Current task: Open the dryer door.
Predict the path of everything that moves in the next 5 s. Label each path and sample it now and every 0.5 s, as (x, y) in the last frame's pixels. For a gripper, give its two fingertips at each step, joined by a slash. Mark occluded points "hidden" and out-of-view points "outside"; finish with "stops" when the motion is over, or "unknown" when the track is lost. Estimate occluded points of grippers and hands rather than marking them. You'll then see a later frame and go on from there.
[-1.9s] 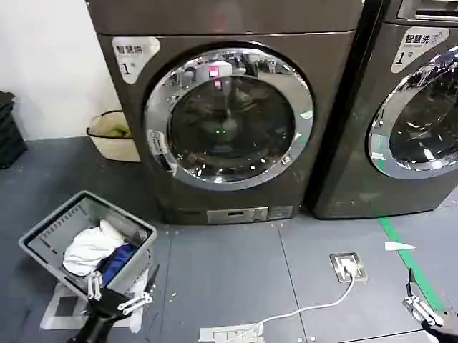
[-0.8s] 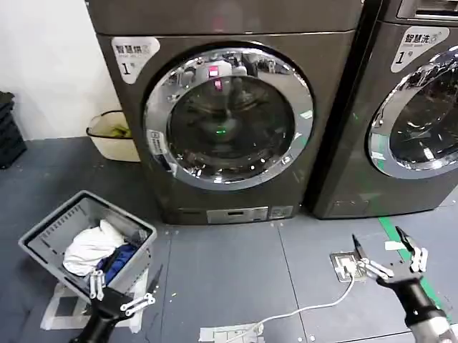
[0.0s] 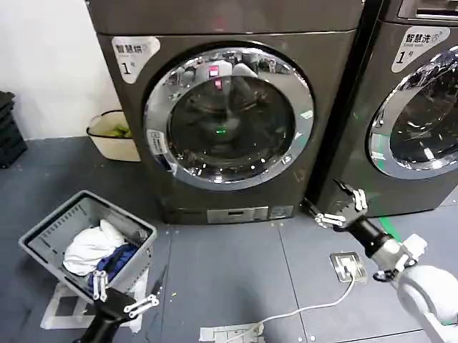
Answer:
right gripper: (303, 197)/(333, 179) (278, 181)/(305, 161) (249, 168)/(274, 147) (226, 165)/(247, 143) (205, 163)/(227, 141) (188, 161)/(210, 139) (170, 158)/(194, 136) (155, 157)/(180, 137) (147, 159)/(171, 138) (142, 161)/(166, 139) (138, 165)/(161, 142)

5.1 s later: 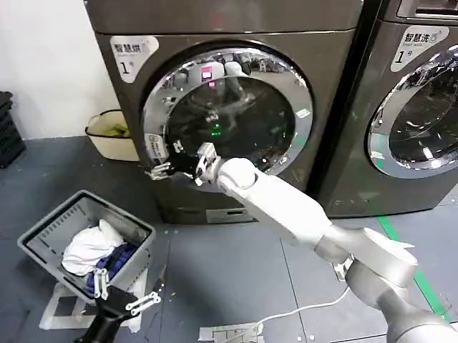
round chrome-rimmed glass dryer door: (228, 119) (228, 124) (230, 132) (233, 142) (240, 152) (245, 158) (254, 166) (293, 182) (334, 190) (360, 190) (381, 186)
left gripper: (122, 248)/(167, 259) (109, 239)/(151, 254) (94, 226)/(133, 238) (90, 209)/(127, 220) (114, 184)/(146, 200) (153, 167)/(181, 194) (191, 162)/(216, 195) (226, 160)/(245, 192) (260, 161)/(280, 191) (290, 159)/(310, 189) (317, 155)/(337, 185)
right gripper: (137, 166)/(160, 142) (139, 172)/(162, 146) (147, 191)/(167, 159) (162, 213)/(177, 172) (195, 229)/(205, 184) (250, 208)/(263, 171) (322, 207)/(350, 178) outside outside outside outside

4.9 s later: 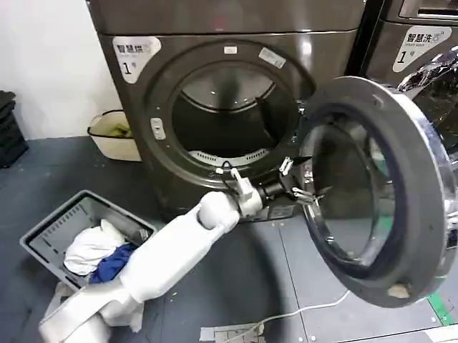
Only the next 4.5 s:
round chrome-rimmed glass dryer door: (379, 189) (392, 171) (397, 150) (398, 144) stops
left gripper: (313, 156)/(332, 186) (332, 152)/(355, 181) (337, 151)/(359, 180) (332, 156)/(353, 185) (281, 161)/(303, 188) (202, 172)/(228, 190) (127, 194)/(154, 198) (101, 212)/(123, 210) (97, 222)/(118, 217) (93, 230)/(114, 222)

